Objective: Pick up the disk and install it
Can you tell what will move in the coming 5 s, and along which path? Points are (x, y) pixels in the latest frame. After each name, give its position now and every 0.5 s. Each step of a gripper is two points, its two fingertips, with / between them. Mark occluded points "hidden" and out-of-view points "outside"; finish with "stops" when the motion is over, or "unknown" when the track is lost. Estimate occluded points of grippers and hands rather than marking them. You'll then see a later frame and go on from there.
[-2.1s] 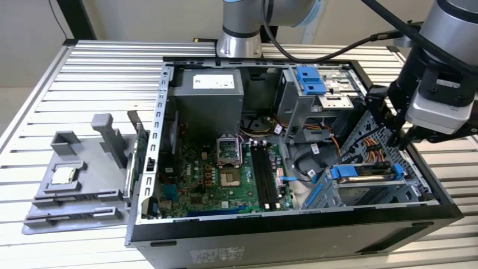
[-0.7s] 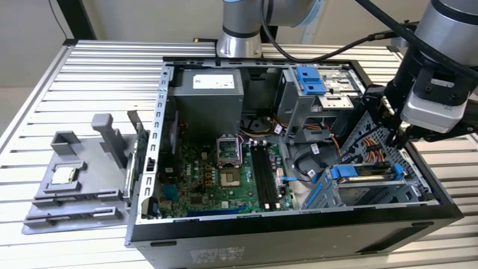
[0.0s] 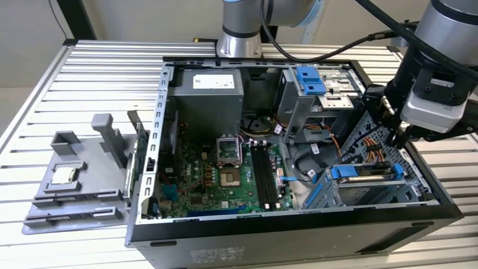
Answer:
gripper: (369, 128)/(430, 148) (369, 128)/(430, 148) (369, 128)/(430, 148) (395, 142)/(395, 142) (395, 142)/(395, 142) (396, 141)/(396, 141) (395, 142)/(395, 142) (394, 142)/(394, 142) (367, 128)/(429, 148) (367, 129)/(430, 151) (369, 130)/(430, 154)

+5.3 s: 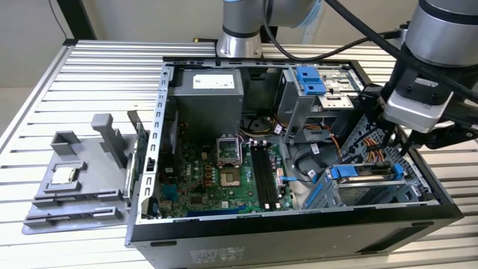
gripper: (369, 131)/(430, 155) (368, 129)/(429, 153) (366, 126)/(425, 150) (364, 123)/(423, 147) (364, 123)/(423, 147) (366, 122)/(424, 147) (367, 122)/(425, 147) (369, 121)/(426, 146) stops

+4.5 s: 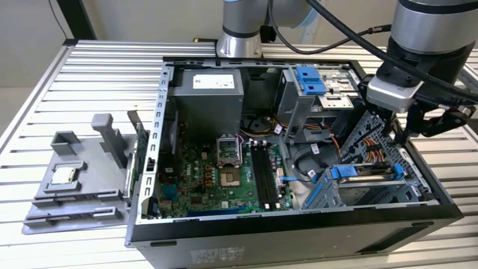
gripper: (371, 120)/(429, 145) (371, 121)/(429, 145) (396, 137)/(396, 137) (396, 137)/(396, 137) (396, 137)/(396, 137) (396, 137)/(396, 137) (398, 137)/(398, 137) (401, 139)/(401, 139) (397, 141)/(397, 141) (390, 142)/(390, 142) (381, 142)/(381, 142)

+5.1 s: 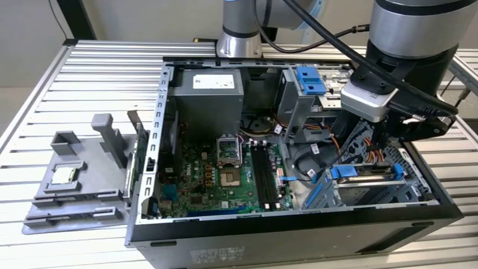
gripper: (381, 142)/(381, 142) (377, 139)/(377, 139) (375, 141)/(375, 141) (374, 144)/(374, 144) (373, 145)/(373, 145) (371, 145)/(371, 145) (373, 149)/(373, 149) (374, 151)/(374, 151) (374, 154)/(374, 154) (371, 155)/(371, 155) (368, 157)/(368, 157)

